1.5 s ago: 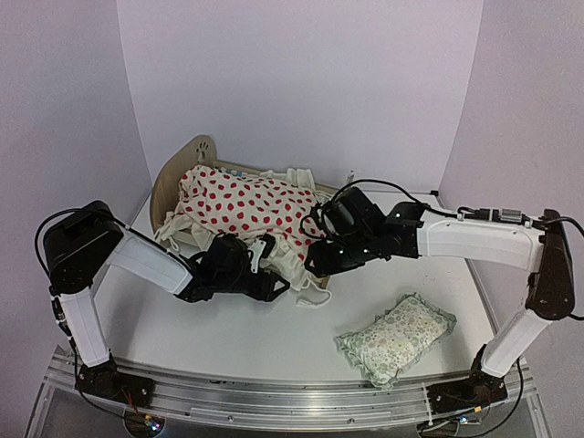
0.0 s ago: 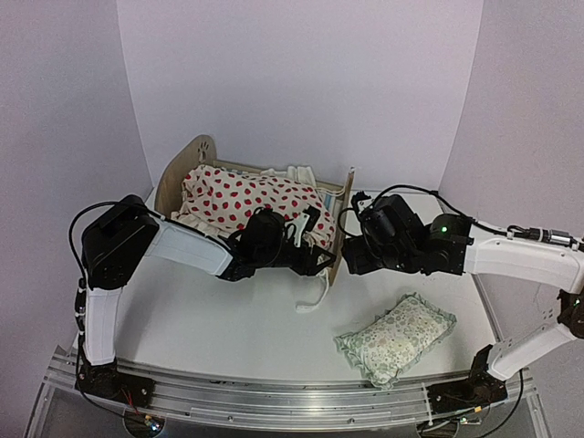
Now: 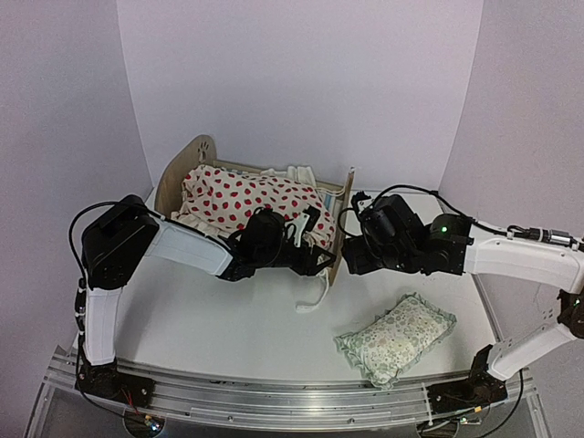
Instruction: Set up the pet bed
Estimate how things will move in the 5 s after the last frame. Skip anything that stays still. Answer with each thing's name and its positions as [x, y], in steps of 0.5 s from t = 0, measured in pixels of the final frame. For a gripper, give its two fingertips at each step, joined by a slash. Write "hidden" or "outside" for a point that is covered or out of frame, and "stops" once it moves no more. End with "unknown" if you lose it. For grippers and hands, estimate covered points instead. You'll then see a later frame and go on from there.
wooden pet bed frame: [253, 212] [253, 212] [253, 212] [253, 212] [251, 211] [246, 211] [242, 209] [240, 207] [237, 206] stops
strawberry-print ruffled cushion: [253, 209] [253, 209] [253, 209] [252, 210] [250, 211] [245, 213] [242, 212] [240, 209] [238, 208] stops
robot's left gripper: [321, 252]/[334, 259] [314, 246]/[331, 255] [307, 241]/[331, 253] [304, 233]/[327, 246] [285, 236]/[308, 249] [251, 270]/[277, 283] [259, 290]/[281, 302] [274, 285]/[294, 301] [283, 273]/[303, 284] [293, 266]/[311, 274] [300, 264]/[315, 269]
robot's right gripper: [343, 252]/[368, 246] [339, 264]/[364, 256] [332, 255]/[355, 249] [332, 249]/[353, 245] [335, 255]/[344, 253] [334, 248]/[338, 248] [330, 244]/[335, 244] [327, 239]/[332, 238] [325, 238]/[330, 237] [322, 235]/[327, 234] [320, 233]/[326, 232]

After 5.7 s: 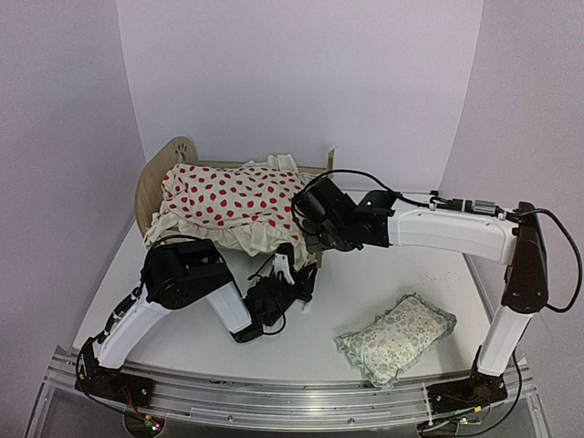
wooden pet bed frame: [233, 204] [229, 206] [225, 208] [224, 211] [226, 215] [227, 217] [227, 217] [227, 217] [224, 216] [220, 215] [219, 214]
strawberry-print ruffled cushion: [232, 205] [228, 207] [225, 209] [225, 212] [228, 217] [230, 220] [231, 221] [231, 221] [228, 220] [225, 218] [223, 217]
robot's left gripper: [307, 264]/[315, 265] [313, 267]/[313, 267] [302, 277]/[302, 277] [305, 287]/[305, 287] [303, 305]/[304, 305] [306, 313]/[306, 313] [300, 314]/[300, 314] [299, 318]/[299, 318] [300, 319]/[300, 319] [299, 319]/[299, 319] [286, 310]/[297, 319]
robot's right gripper: [317, 232]/[322, 231] [312, 233]/[318, 232] [308, 235]/[313, 234] [310, 244]/[316, 243] [315, 254]/[320, 254] [316, 256]/[322, 255] [325, 275]/[348, 269] [320, 308]/[338, 308] [298, 306]/[313, 308] [293, 303]/[303, 305] [289, 300]/[302, 303]

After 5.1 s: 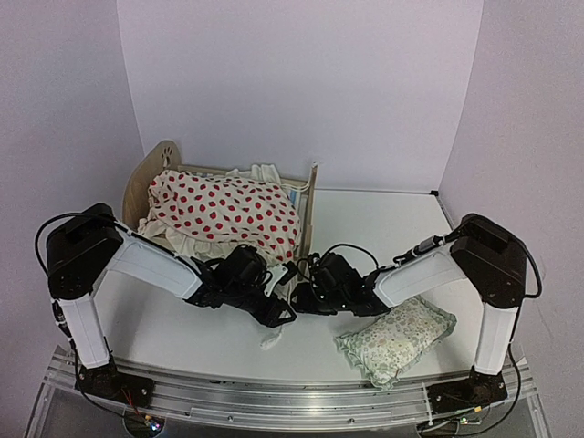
strawberry-print ruffled cushion: [223, 217] [219, 217] [214, 217] [213, 217] [213, 219] [213, 224] stops
robot's left gripper: [282, 309]/[294, 318] [266, 304]/[283, 321] [247, 291]/[271, 311] [224, 279]/[255, 291] [243, 306]/[266, 325] [258, 322]/[275, 338] [270, 331]/[270, 331] [263, 318]/[277, 333] [274, 338]/[281, 347] [278, 342]/[278, 342] [263, 317]/[263, 317]
robot's right gripper: [288, 300]/[302, 303] [288, 302]/[305, 302] [285, 304]/[292, 303] [290, 307]/[290, 307] [297, 317]/[297, 317] [298, 329]/[298, 329] [295, 332]/[295, 332] [295, 332]/[295, 332] [301, 333]/[301, 333] [301, 334]/[302, 334] [289, 338]/[289, 338]

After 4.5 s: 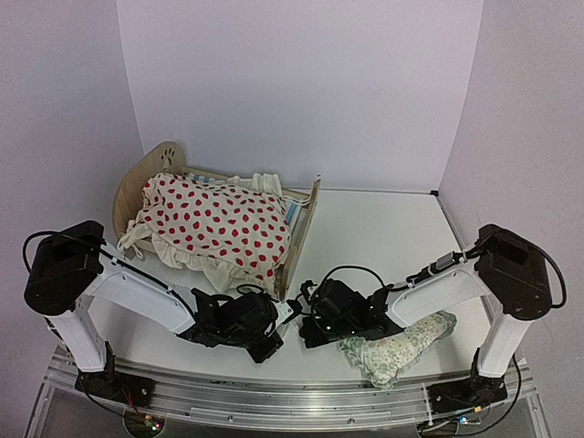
strawberry-print ruffled cushion: [214, 227] [214, 227] [212, 231] [209, 234] [207, 236] stops
robot's left gripper: [278, 342]/[278, 342] [261, 313]/[261, 313] [244, 257]/[244, 257] [241, 259]/[241, 259] [235, 283]/[235, 283] [253, 338]/[253, 338] [281, 344]/[281, 344] [266, 335]/[276, 342] [259, 345]/[271, 355] [260, 346]/[276, 363] [268, 353]/[268, 354]
robot's right gripper: [301, 334]/[302, 334] [287, 338]/[287, 338] [271, 348]/[271, 348] [253, 321]/[253, 321] [274, 345]/[274, 345] [287, 359]/[288, 359] stops

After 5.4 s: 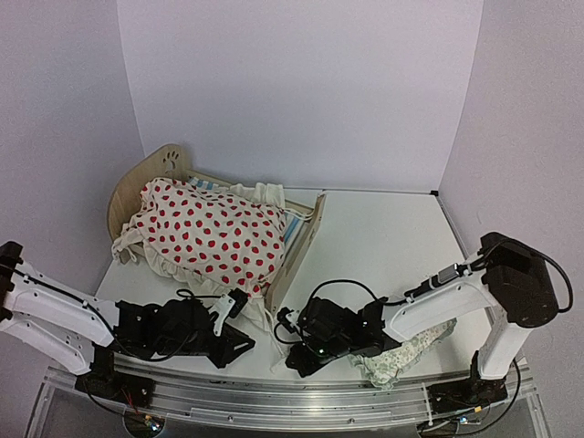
robot's left gripper: [247, 339]/[253, 344] [233, 335]/[248, 344] [241, 337]/[256, 347] [251, 331]/[268, 341] [237, 320]/[253, 328] [228, 322]/[243, 329] [227, 324]/[243, 333] [207, 315]/[223, 322] [204, 316]/[219, 323] [203, 320]/[217, 327] [206, 321]/[219, 328]
robot's right gripper: [287, 364]/[288, 364] [275, 365]/[275, 365] [287, 356]/[287, 356] [301, 345]/[301, 345] [289, 337]/[289, 337] [281, 334]/[290, 330] [276, 332]/[291, 328] [258, 338]/[272, 339] [247, 333]/[261, 334] [236, 336]/[251, 334] [234, 337]/[249, 334]

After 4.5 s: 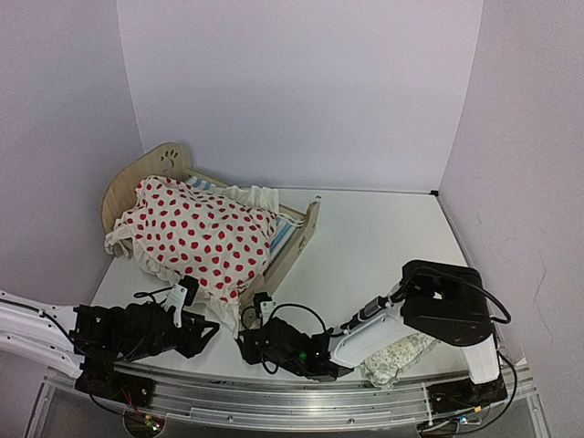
strawberry-print ruffled cushion: [196, 241] [196, 241] [196, 241] [197, 239] [198, 238] [203, 235] [207, 235] [209, 235] [208, 235] [205, 236] [203, 237]
robot's left gripper: [203, 320]/[217, 327] [207, 322]/[219, 329] [207, 323]/[219, 330] [210, 324]/[222, 331] [235, 311]/[247, 318] [257, 303]/[263, 307] [254, 288]/[271, 298] [217, 298]/[234, 308] [218, 306]/[233, 315] [218, 307]/[234, 316] [227, 321]/[241, 332]
robot's right gripper: [236, 336]/[251, 334] [235, 337]/[249, 334] [269, 329]/[276, 328] [252, 342]/[274, 335] [279, 337]/[301, 329] [290, 338]/[313, 329] [284, 339]/[305, 329] [272, 330]/[293, 324] [268, 336]/[283, 332] [268, 340]/[278, 336] [277, 340]/[277, 339]

